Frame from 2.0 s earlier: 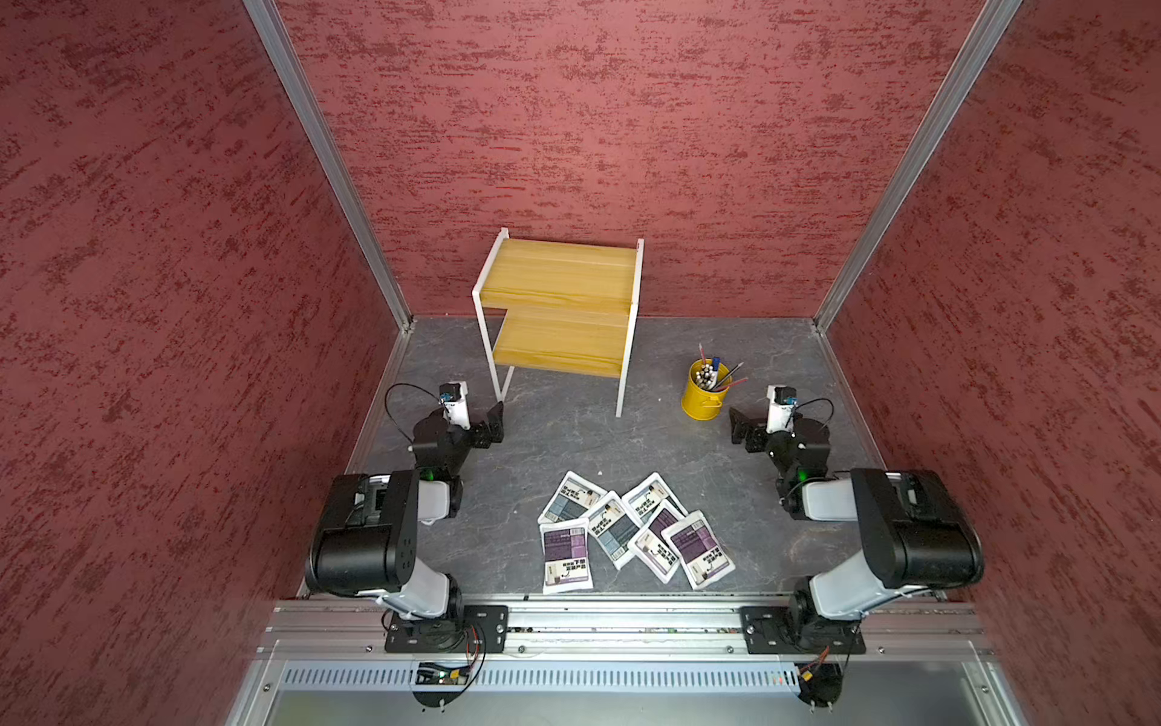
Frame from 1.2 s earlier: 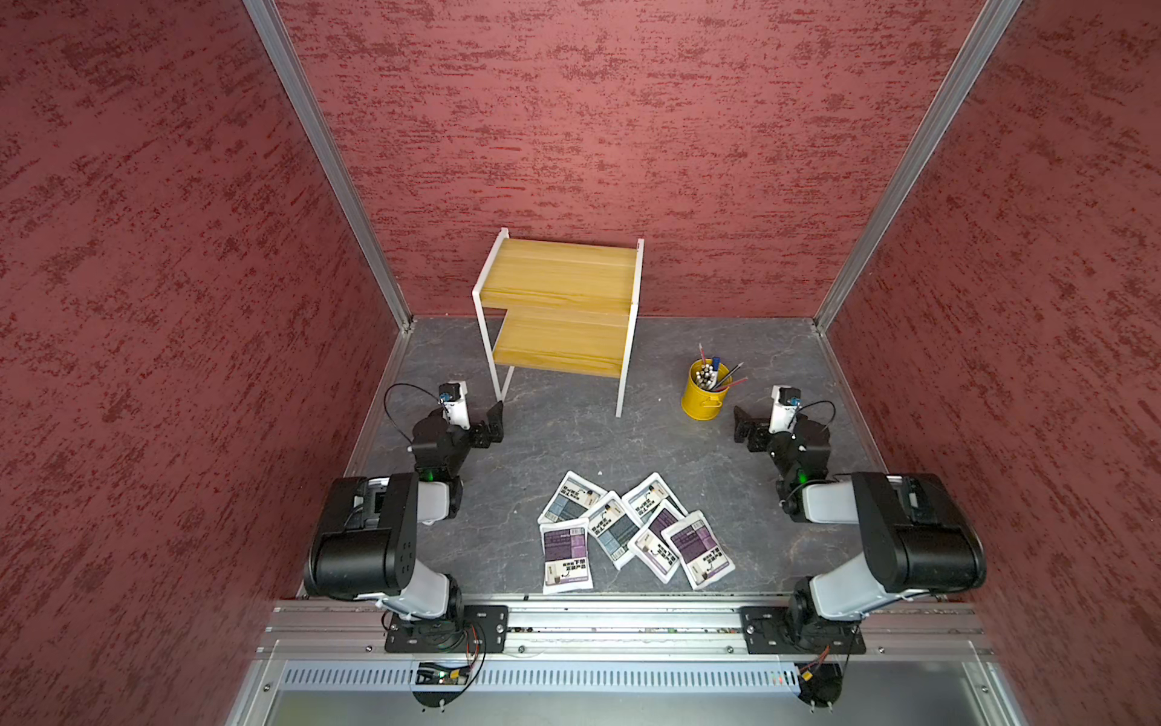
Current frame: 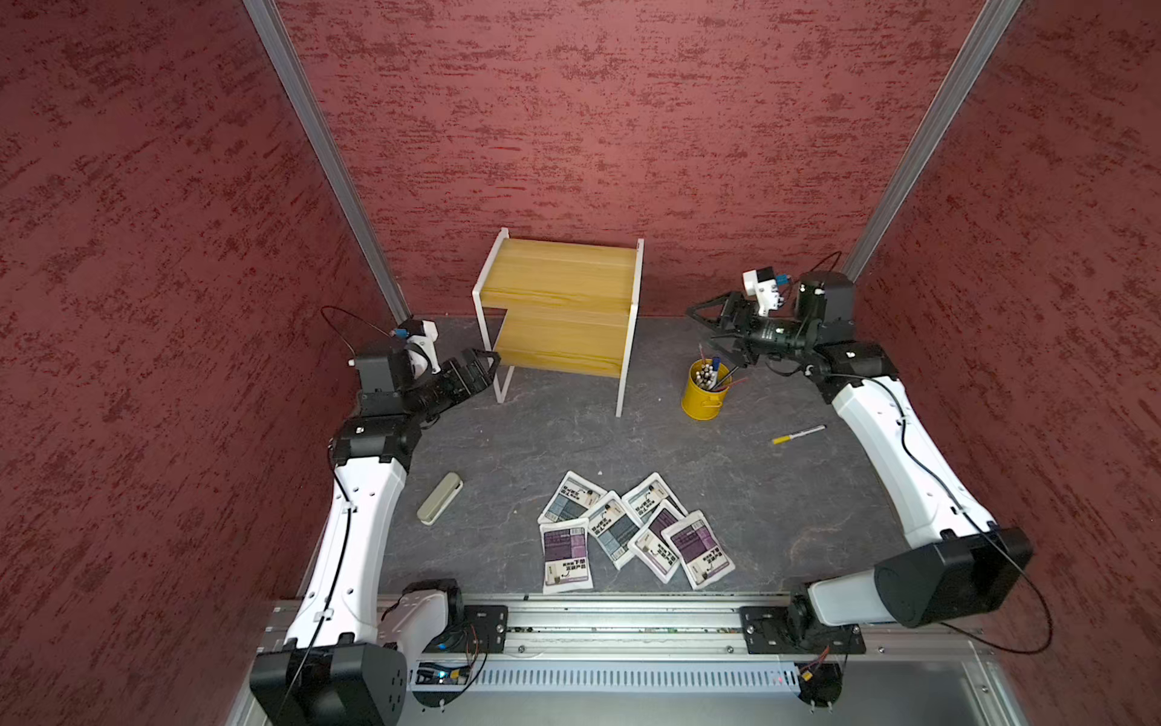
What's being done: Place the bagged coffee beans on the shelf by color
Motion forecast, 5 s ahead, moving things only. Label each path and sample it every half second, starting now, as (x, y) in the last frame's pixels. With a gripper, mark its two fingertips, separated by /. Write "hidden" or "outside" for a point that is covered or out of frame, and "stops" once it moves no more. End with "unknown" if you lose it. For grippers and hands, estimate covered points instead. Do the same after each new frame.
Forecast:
wooden two-tier shelf: (561, 312) (561, 312) (561, 312) (561, 312) (561, 312) (566, 313) (580, 316) (597, 334) (622, 345) stops
robot's left gripper: (463, 376)/(498, 356) (451, 338)/(490, 320) (437, 305)/(478, 288) (448, 298)/(486, 281) (461, 289)/(496, 273) (491, 289)/(525, 277) (510, 310)/(545, 297) (525, 325)/(560, 312) (553, 341)/(589, 331) (519, 329)/(556, 315) (504, 383)/(540, 370)
robot's right gripper: (689, 310)/(704, 336) (629, 304)/(645, 333) (611, 302)/(625, 329) (621, 290)/(646, 316) (621, 293)/(648, 317) (613, 280)/(635, 308) (618, 281)/(639, 311) (637, 305)/(658, 335) (669, 313)/(687, 346) (691, 309)/(711, 338) (719, 355)/(749, 375)

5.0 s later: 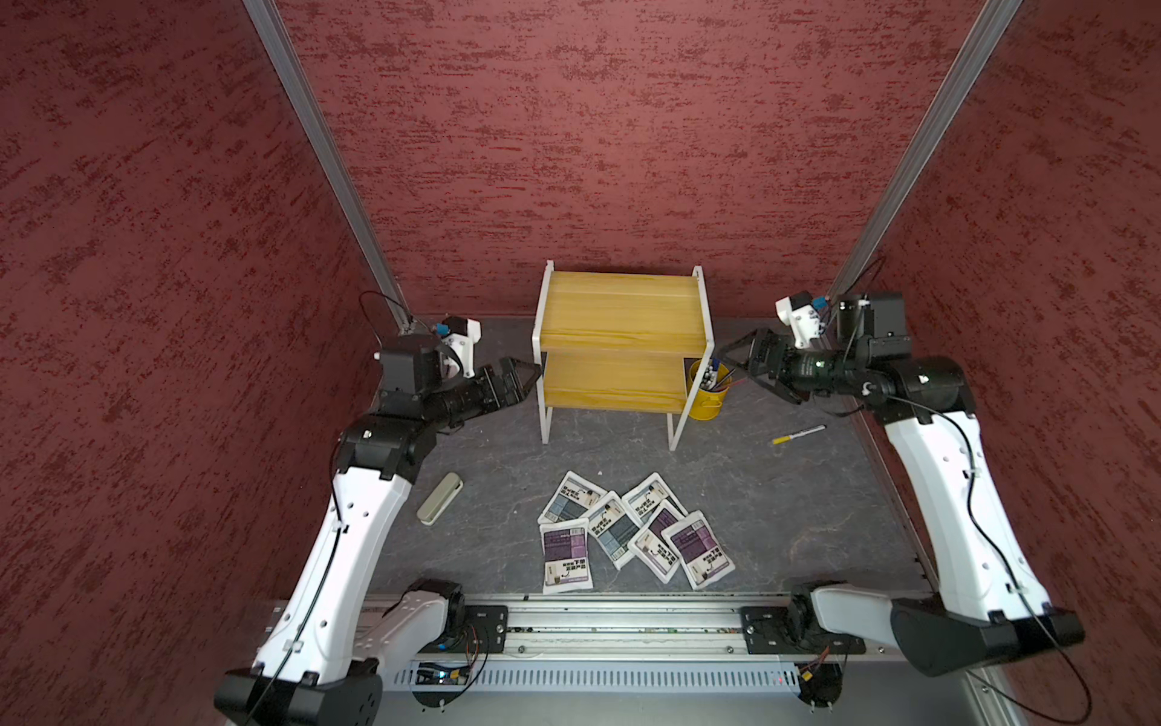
purple-label coffee bag: (698, 550) (698, 550) (698, 550) (695, 551) (688, 552) (681, 553) (678, 552) (674, 548) (665, 507) (657, 464) (653, 453)
robot's left gripper: (504, 383)/(540, 370) (558, 502)/(592, 500) (612, 537)/(650, 538) (646, 553)/(684, 553) (655, 559)/(693, 558) (656, 558)/(687, 555) (660, 549)/(681, 546) (665, 546)/(670, 545) (664, 507)/(665, 507) (640, 464)/(641, 464) (632, 449)/(632, 448)
robot's right gripper: (719, 355)/(749, 375) (714, 484)/(746, 509) (701, 527)/(740, 551) (695, 530)/(731, 554) (690, 533)/(723, 559) (681, 526)/(708, 555) (679, 525)/(705, 555) (678, 525)/(704, 554) (683, 482)/(712, 503) (680, 439)/(691, 450) (682, 442)/(682, 450)

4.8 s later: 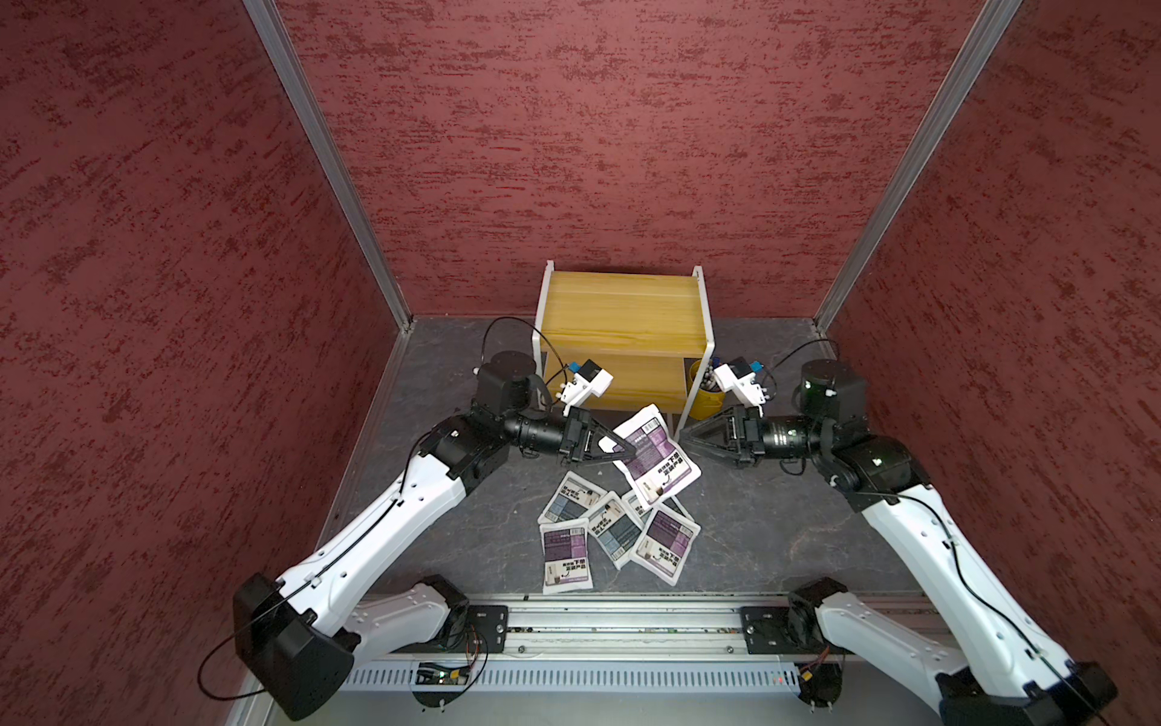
purple-label coffee bag: (653, 456) (653, 448) (655, 450) (654, 408) (645, 353) (607, 289) (585, 295) (577, 306) stops
robot's left gripper: (633, 453)/(633, 453) (632, 445)/(632, 445) (631, 446)/(632, 445) (610, 434)/(621, 419) (530, 393)/(549, 377) (496, 400)/(527, 382) (488, 401)/(528, 391) (481, 402)/(523, 394) (481, 406)/(523, 397) (500, 411)/(537, 396) (525, 441)/(555, 419)
robot's right gripper: (681, 436)/(683, 446) (682, 446)/(681, 452) (680, 453)/(680, 454) (679, 446)/(679, 447) (683, 355)/(683, 356) (629, 290)/(630, 291) (609, 300)/(609, 301) (595, 311)/(596, 312) (589, 305)/(596, 322) (605, 308)/(620, 325) (617, 368)/(635, 375)

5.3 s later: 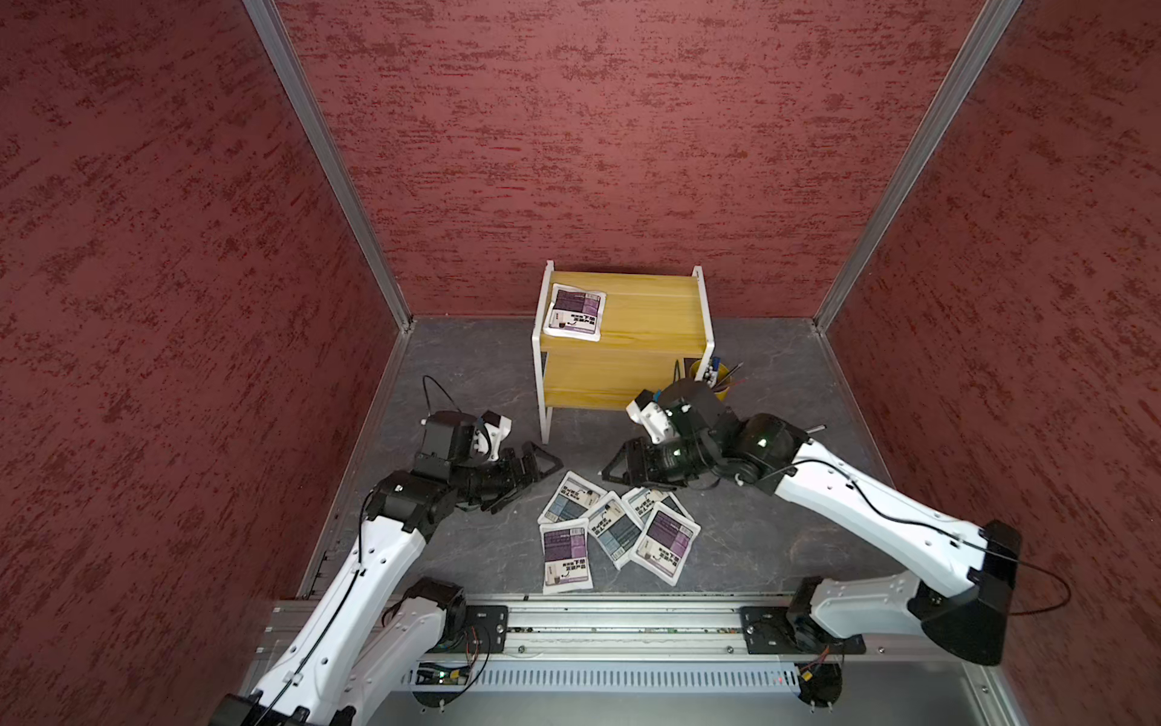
purple-label coffee bag: (566, 555) (566, 555) (566, 555) (567, 555) (570, 555) (573, 546) (585, 509) (607, 438) (620, 366) (628, 322) (632, 308)
robot's left gripper: (530, 486)/(561, 464) (532, 524)/(563, 499) (534, 544)/(568, 518) (536, 560)/(568, 532) (548, 557)/(578, 529) (545, 559)/(575, 530) (540, 481)/(567, 459) (538, 439)/(557, 423) (543, 427)/(557, 411) (563, 451)/(582, 440) (558, 461)/(579, 450)
robot's right gripper: (603, 477)/(623, 480) (582, 527)/(602, 531) (578, 551)/(597, 555) (578, 562)/(597, 565) (573, 562)/(585, 566) (578, 558)/(579, 558) (596, 525)/(597, 525) (617, 451)/(618, 451) (634, 373)/(634, 374) (634, 317)/(635, 317) (639, 315)/(640, 316)

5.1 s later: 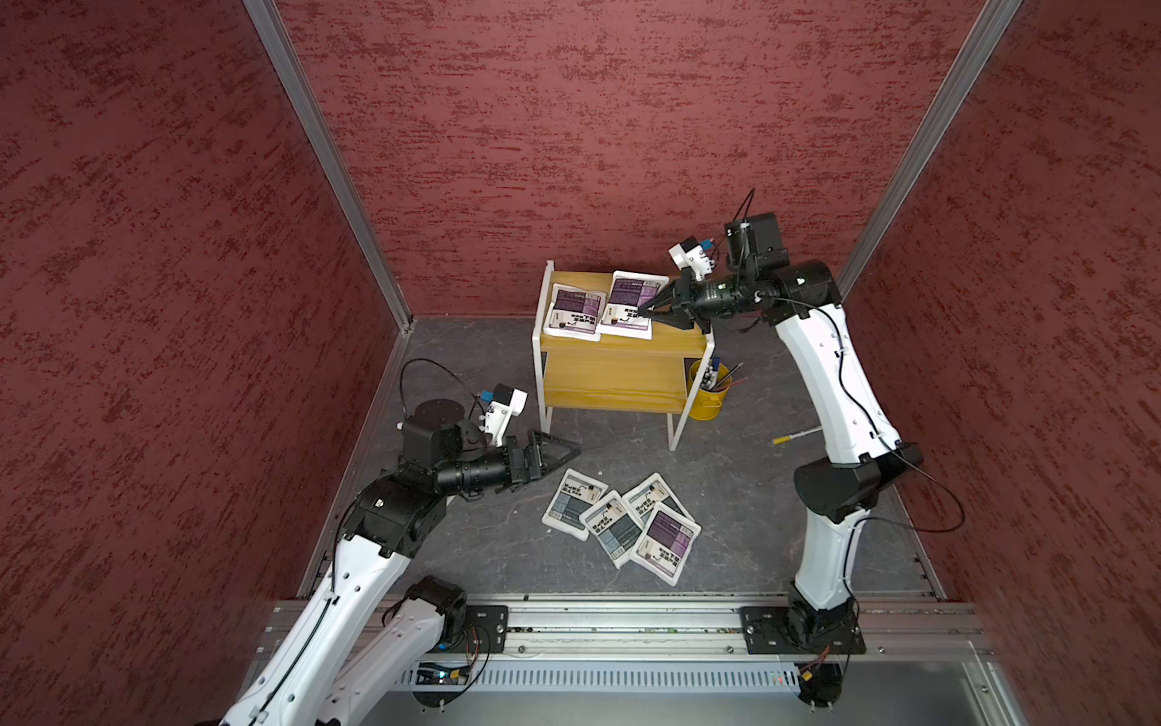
robot's left gripper: (557, 462)/(579, 450) (553, 464)/(575, 451) (550, 467)/(572, 453) (548, 466)/(569, 453) (547, 469)/(568, 455) (546, 470)/(568, 456) (572, 483)/(596, 472) (598, 504)/(627, 497) (623, 521)/(654, 523) (627, 533)/(656, 537) (632, 532)/(658, 536)
robot's right gripper: (643, 310)/(644, 311) (640, 310)/(641, 310) (640, 313)/(641, 314) (637, 305)/(645, 317) (644, 299)/(654, 313) (653, 289)/(664, 305) (687, 352)/(702, 362) (682, 500)/(702, 508) (681, 540)/(703, 551) (670, 547)/(690, 560) (655, 537)/(672, 549)

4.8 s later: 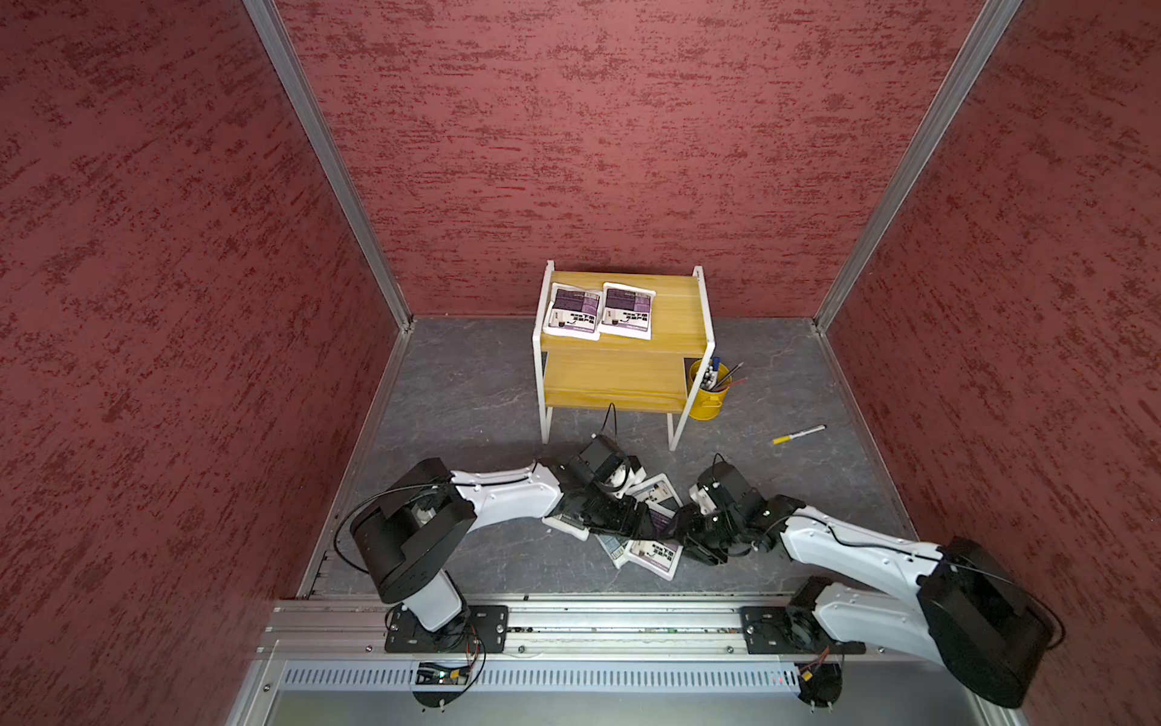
purple-label coffee bag: (659, 541) (655, 537) (655, 534) (654, 524) (653, 506) (642, 461) (643, 382) (660, 302) (685, 284) (678, 291) (675, 294)
robot's left gripper: (629, 533)/(657, 538) (632, 536)/(654, 540) (634, 537)/(655, 541) (633, 539)/(654, 541) (614, 500)/(632, 497) (579, 481)/(593, 475) (567, 464)/(579, 455) (557, 483)/(571, 474) (554, 489)/(569, 481) stops
robot's right gripper: (659, 540)/(677, 553) (659, 535)/(673, 545) (665, 531)/(673, 537) (666, 528)/(669, 530) (664, 505)/(665, 506) (651, 466)/(652, 467) (660, 376)/(662, 377) (677, 292)/(679, 293) (703, 278)/(704, 280) (695, 284)/(696, 286) (692, 286)/(698, 293)

